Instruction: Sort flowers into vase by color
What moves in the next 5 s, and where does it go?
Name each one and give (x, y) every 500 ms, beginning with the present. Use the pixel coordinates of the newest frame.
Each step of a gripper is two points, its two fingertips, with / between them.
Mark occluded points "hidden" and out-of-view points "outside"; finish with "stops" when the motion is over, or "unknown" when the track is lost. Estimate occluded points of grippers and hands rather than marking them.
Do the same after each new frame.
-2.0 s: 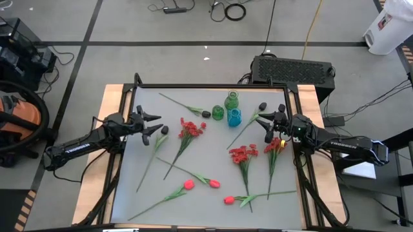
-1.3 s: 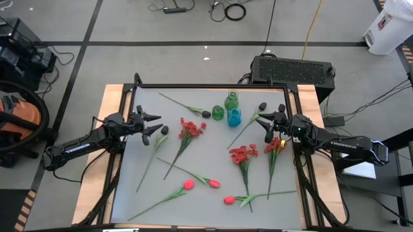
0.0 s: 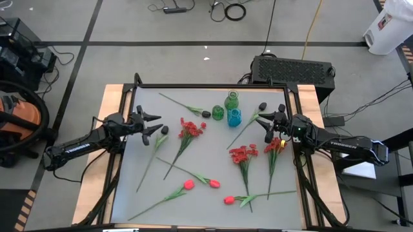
robot's right gripper: (256, 120)/(258, 115) (256, 120)/(258, 115) (256, 117)/(258, 114) (261, 112)/(262, 110) (258, 121)/(260, 120) (254, 142)/(258, 141) (261, 157)/(266, 157) (265, 167)/(270, 167) (271, 170)/(277, 170) stops

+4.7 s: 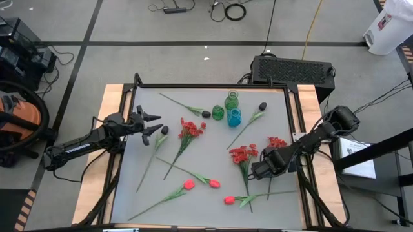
red flower bunch: (274, 158) (273, 158) (273, 158) (272, 157) (271, 156) (271, 149) (273, 129) (275, 108) (267, 93) (255, 77) (248, 69)
robot's right gripper: (269, 172)/(275, 171) (270, 173)/(275, 173) (268, 174)/(273, 173) (270, 173)/(274, 173) (271, 172)/(272, 172) (274, 166)/(274, 166) (275, 145)/(275, 145) (272, 118)/(272, 118) (263, 103)/(263, 103) (250, 85)/(250, 84) (245, 77)/(245, 76)

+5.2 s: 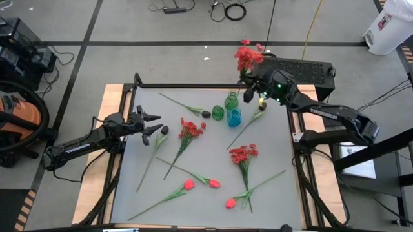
red flower bunch: (246, 66) (237, 68) (233, 74) (232, 77) (231, 80) stops
robot's right gripper: (240, 76)/(240, 76) (233, 79)/(234, 78) (231, 83)/(234, 80) (237, 88)/(241, 82) (251, 105)/(255, 100) (245, 129)/(248, 126) (241, 150)/(245, 147) (242, 165)/(247, 163) (241, 175)/(246, 173) (243, 177)/(248, 175) (245, 176)/(251, 174)

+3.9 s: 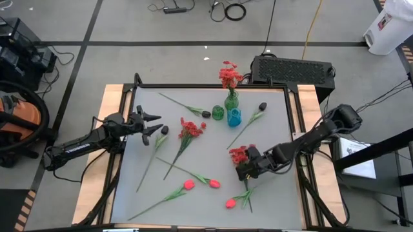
red flower bunch: (244, 166) (245, 166) (245, 166) (246, 166) (245, 167) (240, 165) (236, 158) (233, 147) (235, 131) (243, 111) (265, 90)
robot's right gripper: (241, 173)/(246, 171) (240, 178)/(246, 176) (245, 176)/(251, 174) (244, 181)/(250, 179) (245, 181)/(248, 180) (245, 178)/(245, 178) (241, 170)/(241, 170) (237, 157)/(237, 157) (231, 139)/(231, 139) (241, 117)/(241, 117) (263, 95)/(263, 95)

